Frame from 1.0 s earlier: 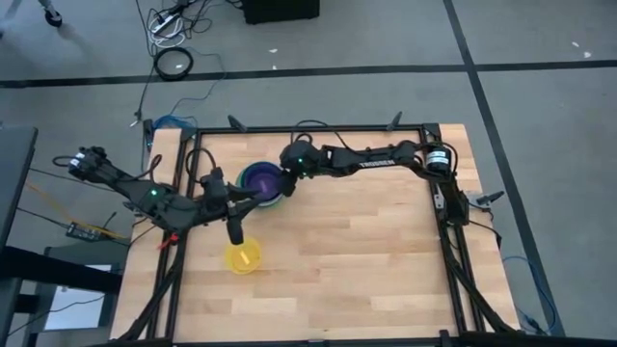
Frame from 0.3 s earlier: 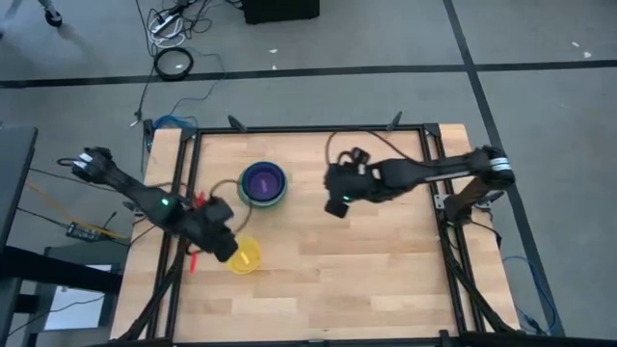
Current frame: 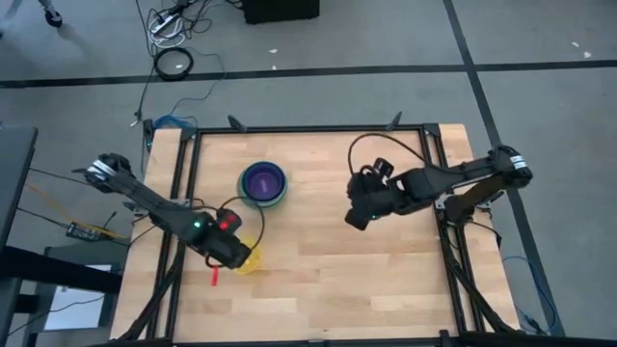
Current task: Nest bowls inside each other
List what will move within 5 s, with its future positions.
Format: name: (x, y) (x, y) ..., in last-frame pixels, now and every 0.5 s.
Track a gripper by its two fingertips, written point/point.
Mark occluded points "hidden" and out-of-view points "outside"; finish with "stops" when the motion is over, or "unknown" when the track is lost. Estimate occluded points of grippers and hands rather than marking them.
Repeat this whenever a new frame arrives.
yellow translucent bowl: (243, 255) (243, 255) (243, 255) (245, 257) (246, 257) (246, 258) (248, 252) (254, 220) (260, 189) (261, 181) (263, 179)
robot's left gripper: (231, 237)/(236, 242) (228, 243)/(234, 248) (230, 246)/(232, 247) (234, 242)/(234, 242) (235, 245)/(236, 247) (233, 245)/(238, 250) (241, 246)/(242, 246) (235, 165)/(235, 166) (248, 172)/(249, 173) (251, 168)/(258, 173) (257, 178)/(263, 184)

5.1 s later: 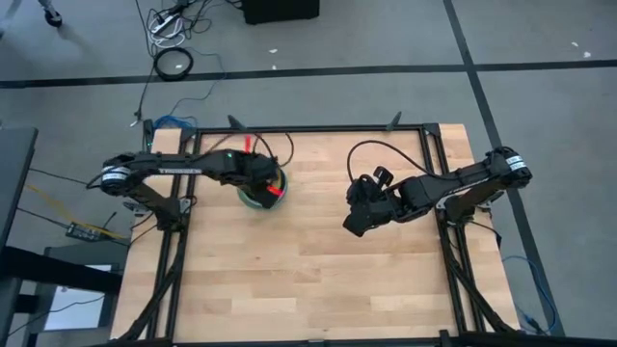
robot's left gripper: (257, 182)/(263, 188) (256, 176)/(262, 182) (250, 146)/(254, 157) (219, 149)/(221, 160) (229, 167)/(232, 177) (242, 184)/(244, 192) (244, 187)/(247, 195) stops
robot's right gripper: (348, 199)/(353, 192) (349, 200)/(354, 193) (322, 199)/(326, 189) (349, 179)/(345, 168) (395, 188)/(392, 177) (392, 206)/(390, 196) (383, 212)/(381, 203) stops

